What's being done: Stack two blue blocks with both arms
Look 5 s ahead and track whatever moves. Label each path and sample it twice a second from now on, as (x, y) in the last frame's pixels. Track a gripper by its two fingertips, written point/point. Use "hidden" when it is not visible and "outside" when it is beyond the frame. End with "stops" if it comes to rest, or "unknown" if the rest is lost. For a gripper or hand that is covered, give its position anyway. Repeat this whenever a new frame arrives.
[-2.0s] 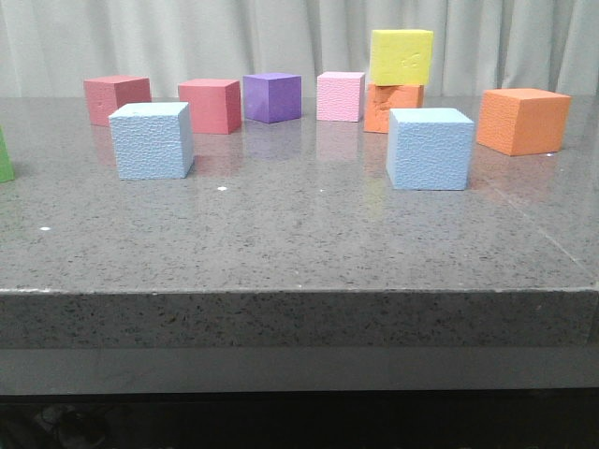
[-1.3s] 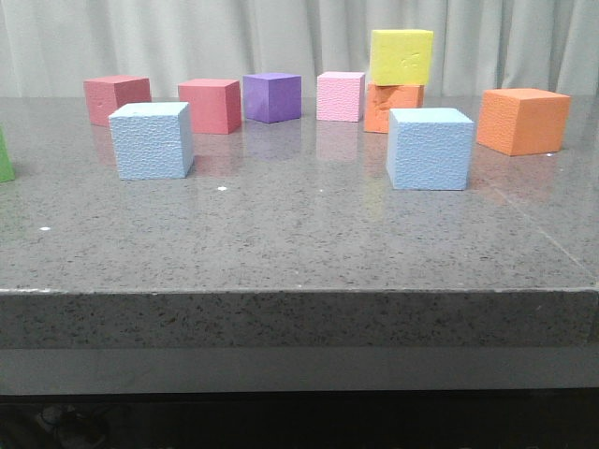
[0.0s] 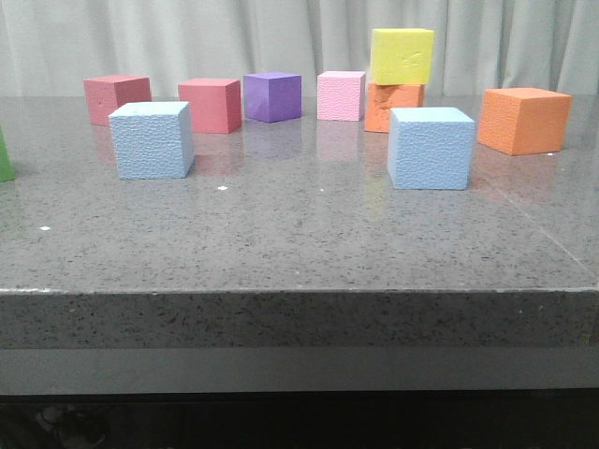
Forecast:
light blue foam block: (431, 148) (431, 148) (431, 148) (431, 148) (426, 137) (358, 122) (302, 123) (299, 136) (297, 147) stops
robot's right gripper: outside outside (486, 37)/(573, 42) (398, 72)/(474, 81) (387, 134)/(447, 139) (321, 73)/(377, 81) (259, 126)/(318, 130) (256, 40)/(333, 49) outside outside outside

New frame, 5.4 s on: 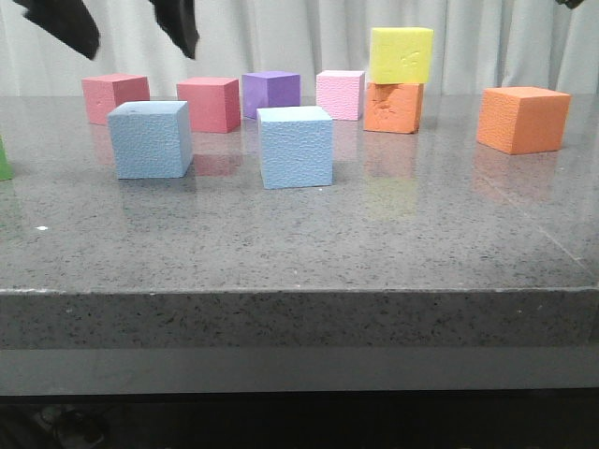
light blue foam block: (152, 140) (152, 140) (160, 139) (219, 59) (271, 65) (293, 79) stops
robot's left gripper: (105, 45)/(174, 47) (125, 110)/(189, 112) (142, 136)/(192, 138) (190, 49)/(241, 51) (256, 49)/(311, 50) (267, 71)/(329, 72) (257, 8)/(326, 5) outside outside outside outside

